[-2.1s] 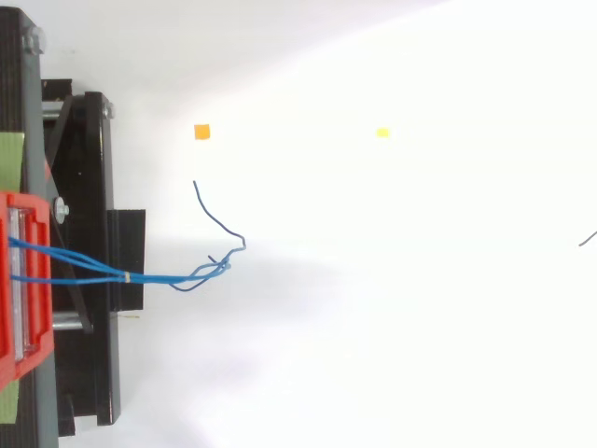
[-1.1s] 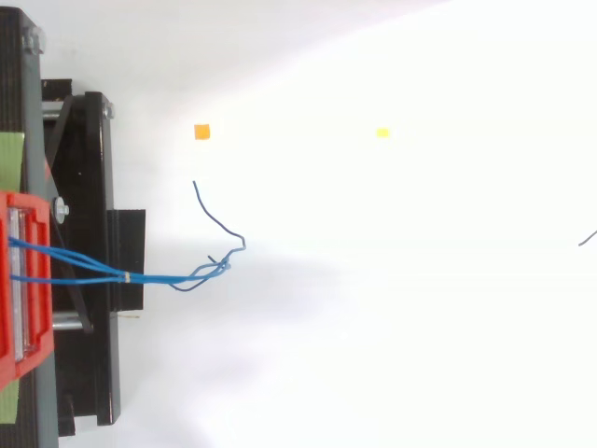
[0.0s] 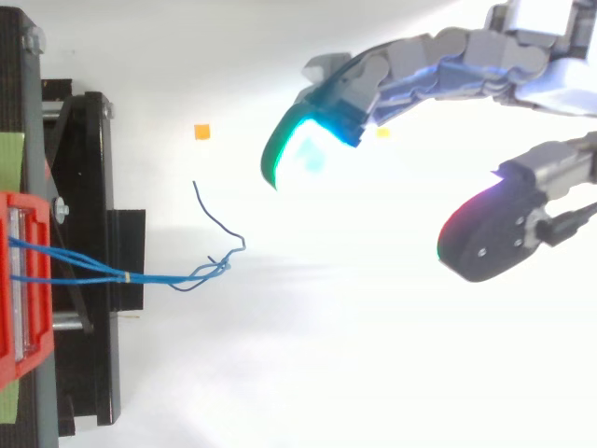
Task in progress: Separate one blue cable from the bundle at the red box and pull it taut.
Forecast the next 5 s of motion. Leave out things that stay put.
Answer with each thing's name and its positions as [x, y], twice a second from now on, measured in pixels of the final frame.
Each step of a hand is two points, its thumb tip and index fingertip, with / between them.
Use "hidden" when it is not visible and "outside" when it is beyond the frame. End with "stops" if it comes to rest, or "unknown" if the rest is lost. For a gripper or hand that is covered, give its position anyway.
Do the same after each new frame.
five-fingered robot hand: [442, 252]/[297, 189] [343, 275]/[237, 208] [298, 289]/[205, 224] [234, 299]/[162, 252] [217, 304]/[148, 271] [205, 304]/[141, 283] [195, 311]/[136, 293] [189, 326]/[132, 308] [181, 326]/[126, 309] [175, 318]/[131, 302] [170, 310]/[135, 295]

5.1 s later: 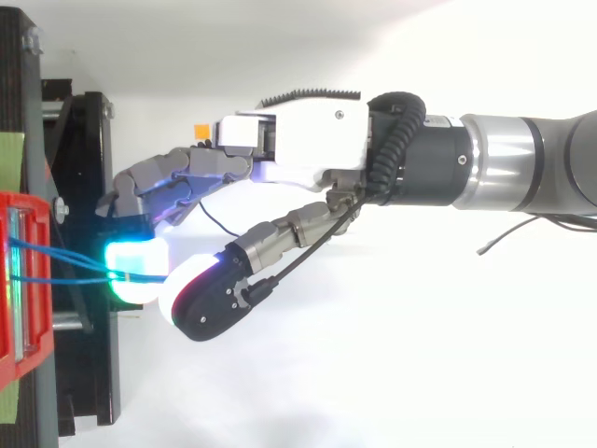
five-fingered robot hand: [169, 309]/[136, 294] [165, 313]/[135, 298] [162, 311]/[135, 301] [158, 301]/[132, 297] [154, 299]/[131, 297] [153, 304]/[131, 302] [152, 306]/[132, 303] [156, 305]/[136, 298] [162, 311]/[137, 298] [158, 310]/[138, 299] [154, 309]/[139, 301]

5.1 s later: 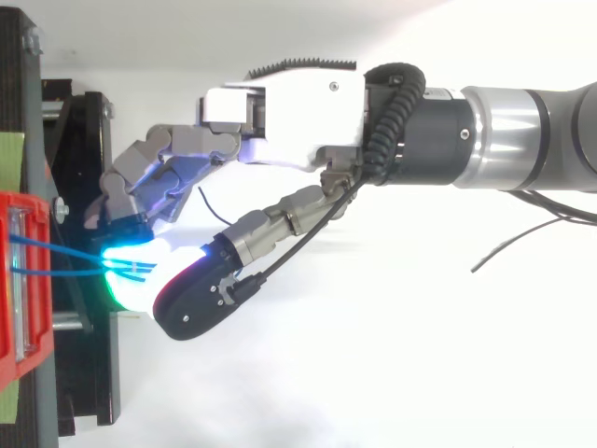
blue cable bundle: [150, 260] [151, 257] [151, 254] [151, 253] [154, 243] [155, 231] [153, 223] [154, 219] [155, 217] [154, 209] [153, 197]
five-fingered robot hand: [153, 309]/[139, 301] [151, 303]/[138, 302] [149, 296]/[137, 303] [148, 292]/[137, 301] [149, 283]/[138, 291] [146, 271]/[135, 277] [143, 273]/[129, 271] [146, 269]/[139, 265] [148, 268]/[141, 264] [172, 279]/[150, 255] [161, 259]/[148, 241]

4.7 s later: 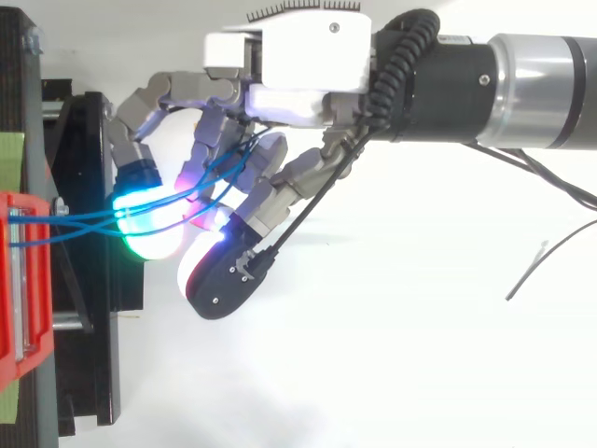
blue cable bundle: [154, 204] [152, 192] [151, 189] [153, 203] [157, 217] [156, 207] [156, 201] [156, 198] [157, 195] stops
five-fingered robot hand: [187, 286]/[156, 249] [145, 241]/[144, 235] [126, 236]/[134, 231] [151, 260]/[152, 244] [189, 286]/[177, 254] [176, 276]/[175, 252] [167, 266]/[172, 247] [160, 256]/[167, 239] [153, 245]/[162, 232] [145, 226]/[166, 235] [136, 203]/[167, 235]

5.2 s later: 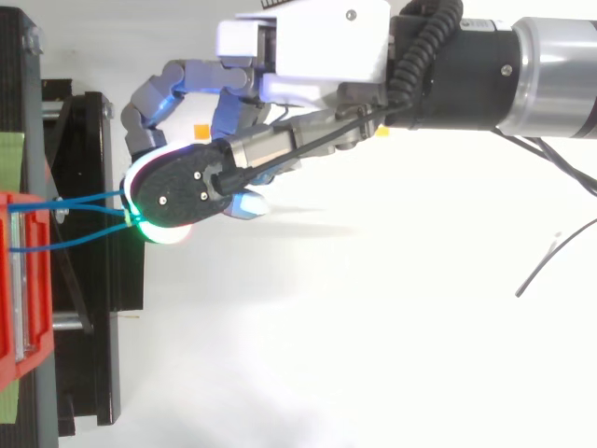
blue cable bundle: [158, 193] [157, 189] [157, 199] [160, 223] [165, 251] [176, 268] [170, 270] [163, 268] [164, 270] [165, 278] [166, 281]
five-fingered robot hand: [132, 194]/[165, 231] [132, 212]/[157, 222] [130, 231]/[155, 231] [146, 265]/[173, 258] [160, 300]/[191, 290] [184, 320]/[213, 309] [159, 331]/[183, 313] [136, 337]/[157, 312] [141, 342]/[160, 314] [156, 349]/[172, 320] [168, 350]/[180, 319]

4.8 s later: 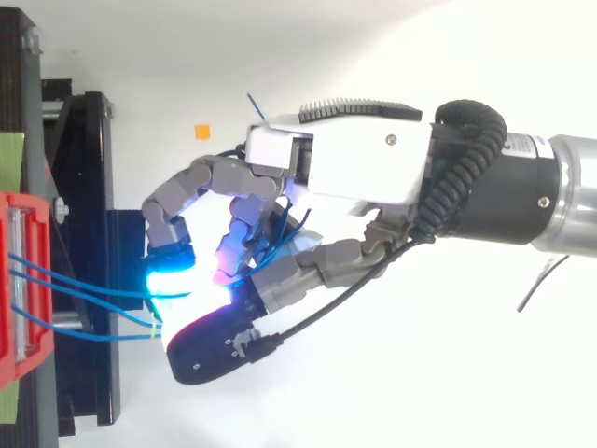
blue cable bundle: [166, 284] [165, 279] [164, 278] [163, 276] [163, 275] [162, 274] [163, 272] stops
five-fingered robot hand: [169, 352]/[181, 323] [168, 349]/[177, 315] [169, 356]/[170, 315] [189, 366]/[164, 313] [193, 369]/[161, 312] [178, 366]/[161, 312] [174, 363]/[161, 310] [173, 360]/[161, 308] [171, 357]/[160, 306] [167, 356]/[160, 305] [161, 346]/[160, 305]

